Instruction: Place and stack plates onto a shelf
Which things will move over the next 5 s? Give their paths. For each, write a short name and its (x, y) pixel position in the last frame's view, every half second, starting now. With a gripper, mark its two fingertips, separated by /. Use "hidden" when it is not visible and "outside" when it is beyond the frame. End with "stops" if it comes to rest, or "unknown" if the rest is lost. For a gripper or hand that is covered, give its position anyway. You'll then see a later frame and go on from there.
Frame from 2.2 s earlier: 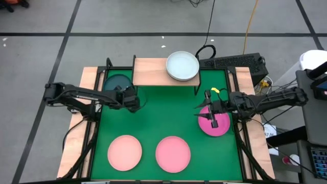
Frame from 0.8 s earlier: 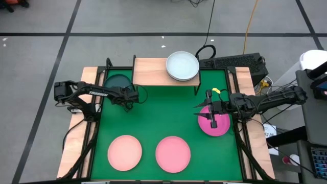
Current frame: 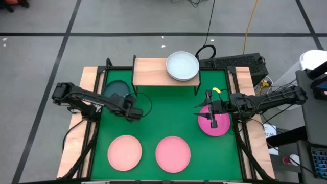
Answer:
dark teal plate: (117, 93) (131, 77) (148, 65) (149, 68) stops
robot's left gripper: (125, 106)/(125, 107) (133, 90)/(133, 91) (146, 79)/(146, 80) (148, 82)/(148, 83) (147, 83)/(147, 86) (144, 79)/(145, 83) (145, 91)/(145, 96) (143, 123)/(143, 129) (149, 126)/(149, 132) (147, 112)/(148, 117) (147, 106)/(149, 111)
robot's right gripper: (194, 113)/(193, 108) (194, 113)/(193, 108) (194, 113)/(193, 107) (194, 113)/(193, 108) (194, 113)/(193, 108) (194, 113)/(193, 108) (194, 113)/(193, 108) (193, 116)/(192, 111) (193, 119)/(192, 114) (204, 131)/(204, 126) (208, 133)/(208, 129)

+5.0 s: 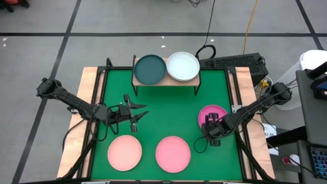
magenta plate: (214, 121) (213, 121) (213, 120) (213, 119) (212, 117) (190, 115) (176, 97) (162, 80) (151, 66) (151, 67) (151, 68)
robot's left gripper: (147, 106)/(149, 111) (148, 104)/(149, 110) (148, 104)/(149, 110) (148, 104)/(149, 110) (148, 104)/(149, 110) (147, 103)/(149, 108) (141, 97)/(143, 103) (131, 81)/(134, 86) (133, 83)/(136, 88) (133, 83)/(136, 88) (137, 92)/(139, 97)
robot's right gripper: (208, 133)/(208, 129) (208, 133)/(209, 129) (207, 135)/(207, 131) (208, 134)/(209, 129) (209, 132)/(209, 131) (193, 130)/(193, 130) (173, 97)/(173, 97) (156, 82)/(156, 82) (155, 80)/(155, 80) (155, 80)/(155, 77) (168, 84)/(168, 79)

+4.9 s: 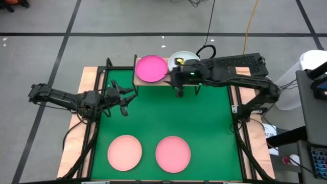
pink plate: (173, 154) (173, 154) (173, 154) (173, 154) (173, 154) (173, 154) (173, 154) (173, 154) (173, 155) (174, 155) (166, 161)
robot's left gripper: (136, 89)/(138, 94) (145, 113)/(146, 118) (152, 125)/(152, 129) (159, 136)/(159, 141) (158, 139)/(159, 144) (159, 140)/(159, 144) (158, 141)/(159, 145) (158, 141)/(159, 145) (159, 143)/(160, 147) (162, 144)/(163, 148) (162, 145)/(162, 146)
robot's right gripper: (163, 80)/(163, 75) (181, 113)/(180, 107) (189, 121)/(188, 115) stops

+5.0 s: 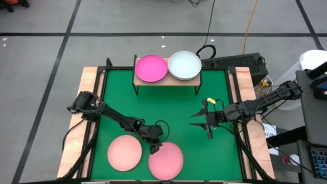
pink plate: (166, 161) (161, 134) (149, 77) (155, 61) (152, 57) (151, 62) (151, 69) (151, 72) stops
robot's left gripper: (162, 145)/(162, 146) (155, 119)/(155, 119) (135, 69)/(136, 69) (142, 52)/(142, 52) (137, 49)/(137, 49) (136, 51)/(137, 52) (139, 60)/(140, 60) (136, 57)/(140, 59) (131, 86)/(134, 91) (134, 129)/(136, 134) (126, 133)/(128, 138)

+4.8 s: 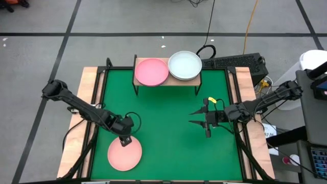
pale peach plate: (125, 153) (125, 153) (127, 153) (138, 142) (147, 85) (151, 65) (151, 69) stops
robot's left gripper: (129, 132)/(130, 137) (126, 135)/(128, 140) (125, 137)/(126, 140) (132, 131)/(132, 131) (134, 77)/(134, 77) (137, 60)/(138, 60) (135, 58)/(138, 59) (119, 56)/(121, 59) (116, 77)/(116, 79) (124, 88)/(124, 88) (126, 91)/(126, 91)
robot's right gripper: (189, 120)/(188, 114) (189, 120)/(188, 115) (189, 120)/(188, 114) (189, 120)/(188, 114) (189, 120)/(188, 114) (189, 120)/(188, 114) (189, 120)/(188, 114) (191, 114)/(191, 109) (207, 99)/(207, 99) (216, 97)/(216, 97) (210, 98)/(210, 98)

